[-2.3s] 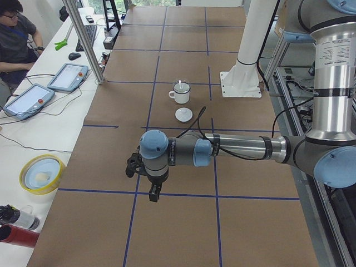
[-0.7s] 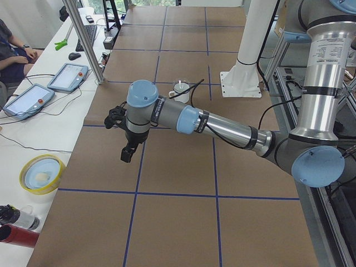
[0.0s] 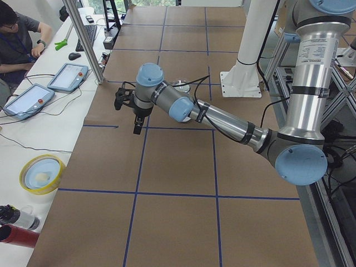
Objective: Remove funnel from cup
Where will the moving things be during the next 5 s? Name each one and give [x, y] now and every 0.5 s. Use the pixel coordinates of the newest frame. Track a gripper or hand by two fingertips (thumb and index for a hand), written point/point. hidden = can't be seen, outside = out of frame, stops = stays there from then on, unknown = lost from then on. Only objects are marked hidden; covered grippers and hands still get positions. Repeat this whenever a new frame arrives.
clear glass funnel: [181, 87] [181, 87] [181, 87] [181, 87] [181, 87] [181, 87] [179, 86] [177, 82] [174, 78] [161, 80] [140, 86]
human hand on the left: [34, 63]/[37, 66] [43, 55]/[45, 58] [51, 46]/[53, 50] [58, 38]/[60, 42] stops
human hand on the right: [33, 52]/[34, 57] [39, 51]/[39, 56] [45, 51]/[44, 56] [51, 50]/[49, 55] [50, 51]/[47, 56] stops
robot's left gripper: [134, 135]/[139, 118] [151, 104]/[150, 89] [164, 79]/[160, 68] [172, 80]/[168, 70] [176, 83]/[172, 73] [177, 84]/[174, 76] [176, 80]/[176, 80] [178, 78]/[178, 77] [178, 69]/[178, 69] [158, 70]/[157, 70] [135, 75]/[135, 74]

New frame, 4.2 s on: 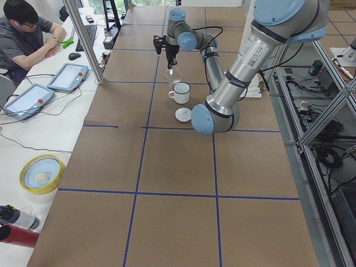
clear glass funnel: [172, 76] [152, 82] [131, 89] [127, 97] [123, 105] [122, 109] stops
robot's left gripper: [171, 69]/[170, 68] [147, 72]/[146, 71] [126, 81]/[126, 80] [115, 97]/[115, 97] [117, 101]/[116, 101] [121, 103]/[118, 99] [125, 98]/[119, 85] [141, 86]/[137, 73] [167, 96]/[164, 84] [184, 109]/[181, 98] [183, 113]/[181, 104]

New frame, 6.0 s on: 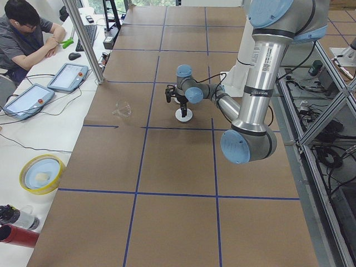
white round lid: [184, 115] [184, 115] [184, 115] [184, 115] [184, 114] [185, 106] [186, 94] [188, 82] [187, 81] [184, 83] [182, 85]
human hand on the left: [56, 39]/[58, 42] [57, 40]/[60, 43] [53, 36]/[56, 39] [45, 29]/[48, 32] [33, 26]/[32, 27] [30, 25]/[28, 26] [31, 27]/[32, 28] [33, 28]/[36, 30] stops
human hand on the right: [49, 52]/[46, 57] [49, 52]/[46, 57] [47, 52]/[46, 57] [44, 52]/[46, 56] [43, 48]/[44, 51] [43, 46]/[44, 49] stops
robot's left gripper: [184, 117]/[182, 107] [184, 116]/[183, 106] [184, 116]/[183, 107] [185, 115]/[184, 108] [185, 114]/[185, 108] [185, 112]/[185, 108] [188, 103]/[188, 99] [192, 80]/[191, 76] [186, 79]/[185, 76] [184, 83]/[183, 79] [184, 84]/[182, 80]

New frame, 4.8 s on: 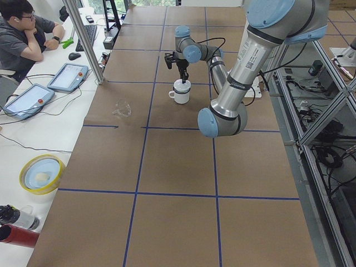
robot's left gripper: [184, 84]/[182, 80] [183, 84]/[182, 81] [183, 85]/[181, 81] [183, 85]/[181, 82] [183, 85]/[181, 82] [183, 86]/[181, 81] [179, 84]/[176, 74] [159, 99]/[160, 86] [144, 152]/[149, 135] [156, 192]/[159, 171] [159, 196]/[160, 175]

